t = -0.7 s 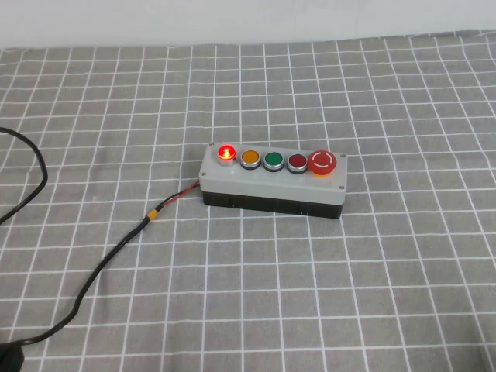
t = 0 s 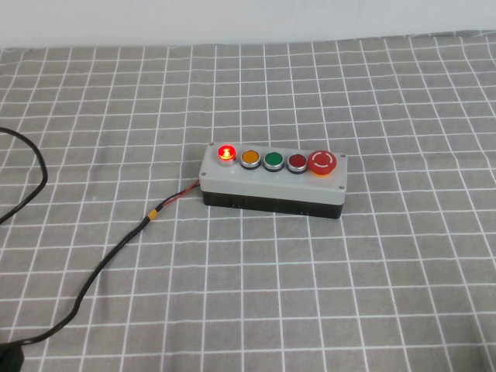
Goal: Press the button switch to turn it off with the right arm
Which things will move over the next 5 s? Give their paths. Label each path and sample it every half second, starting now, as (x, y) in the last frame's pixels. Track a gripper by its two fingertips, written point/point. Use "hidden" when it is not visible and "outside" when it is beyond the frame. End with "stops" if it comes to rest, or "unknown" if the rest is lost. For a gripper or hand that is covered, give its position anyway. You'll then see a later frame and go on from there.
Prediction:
robot's right gripper: outside outside outside outside outside outside outside (457, 127)/(457, 127) (323, 124)/(323, 124) (269, 135)/(269, 135) (270, 114)/(271, 114)

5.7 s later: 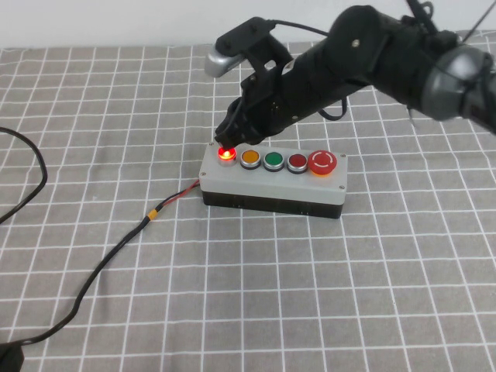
robot's right gripper: (223, 133)/(223, 133) (223, 143)/(223, 143) (224, 147)/(224, 147) (226, 146)/(226, 146) (230, 18)/(230, 18) outside outside outside outside outside outside

